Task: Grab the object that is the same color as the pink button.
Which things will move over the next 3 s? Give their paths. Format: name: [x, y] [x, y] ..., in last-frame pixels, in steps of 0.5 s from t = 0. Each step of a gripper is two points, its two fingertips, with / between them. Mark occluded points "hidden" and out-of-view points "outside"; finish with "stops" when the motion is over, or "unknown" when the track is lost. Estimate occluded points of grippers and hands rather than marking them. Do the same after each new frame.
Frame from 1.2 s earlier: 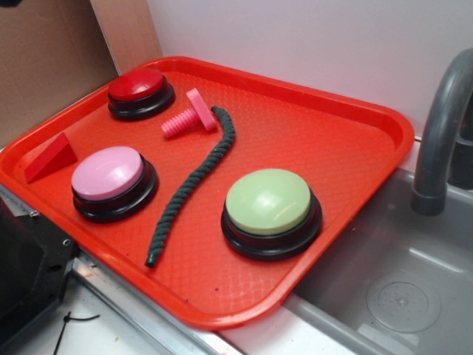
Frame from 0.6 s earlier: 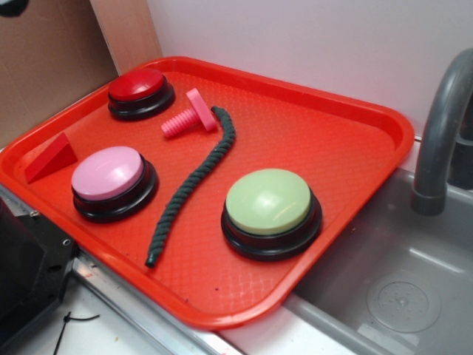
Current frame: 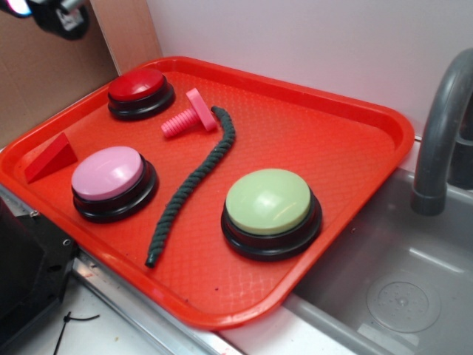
robot's right gripper: [31, 7]/[72, 22] [93, 46]/[137, 62] [139, 77]/[178, 96] [165, 116]/[199, 137] [178, 116]/[206, 135] [180, 122]/[197, 133] [162, 113]/[183, 123]

